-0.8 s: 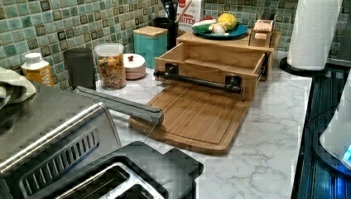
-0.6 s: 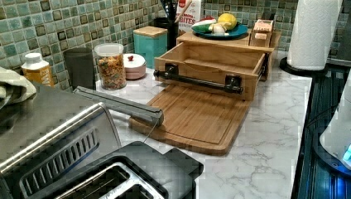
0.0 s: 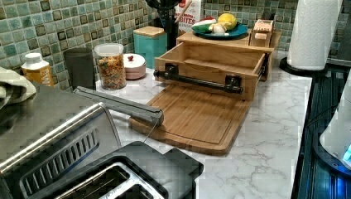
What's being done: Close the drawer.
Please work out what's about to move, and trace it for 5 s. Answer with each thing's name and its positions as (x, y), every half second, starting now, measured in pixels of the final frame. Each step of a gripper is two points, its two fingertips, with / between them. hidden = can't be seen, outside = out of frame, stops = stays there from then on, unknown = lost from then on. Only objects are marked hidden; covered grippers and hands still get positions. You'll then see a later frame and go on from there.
wooden drawer with black handle: (211, 70) (211, 70) (211, 70) (211, 70) (211, 70) (211, 70) (211, 70) (216, 64) (221, 59) (225, 55) (225, 54)
robot gripper: (170, 30)/(172, 29) (174, 48)/(176, 46) (178, 63)/(180, 62) (182, 75)/(184, 74) (187, 81)/(189, 79) (191, 92)/(193, 90) (194, 97)/(196, 96) (201, 86)/(203, 85) (208, 75)/(210, 74) (213, 67)/(215, 66) (213, 67)/(216, 65)

